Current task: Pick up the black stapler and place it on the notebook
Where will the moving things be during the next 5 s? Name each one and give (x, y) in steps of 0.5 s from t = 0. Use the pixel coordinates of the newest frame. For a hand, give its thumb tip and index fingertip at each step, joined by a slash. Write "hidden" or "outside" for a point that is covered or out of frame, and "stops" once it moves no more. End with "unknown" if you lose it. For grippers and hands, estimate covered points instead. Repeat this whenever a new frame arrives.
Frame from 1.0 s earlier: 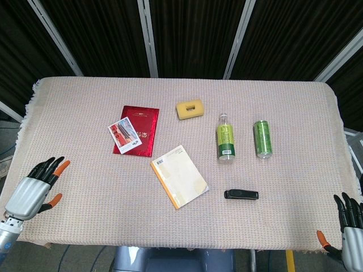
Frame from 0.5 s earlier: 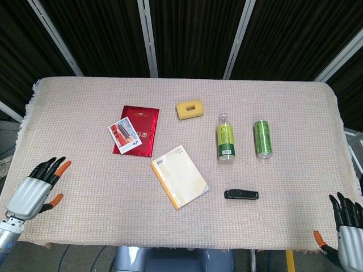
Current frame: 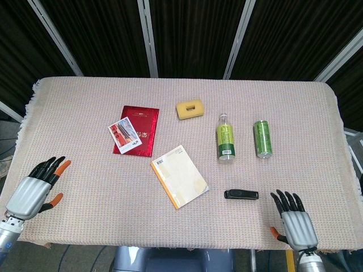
black stapler: (241, 194) (241, 194) (241, 194) (242, 196) (242, 193) (239, 191) (212, 194) (190, 193) (181, 187) (179, 182) (180, 180)
left robot hand: (62, 194)/(70, 161) (62, 193)/(70, 159) (64, 192)/(72, 159) (64, 192)/(72, 159) (63, 192)/(72, 159) (64, 192)/(73, 159) (61, 188)/(68, 155) (58, 185)/(63, 151) stops
right robot hand: (272, 227)/(272, 193) (256, 214)/(254, 186) (251, 208)/(248, 186) (248, 204)/(249, 191) (246, 200)/(249, 190) (245, 199)/(247, 189) (218, 202)/(219, 191) (196, 199)/(195, 188) (186, 193)/(186, 182) (185, 188)/(183, 175) (185, 187)/(182, 169)

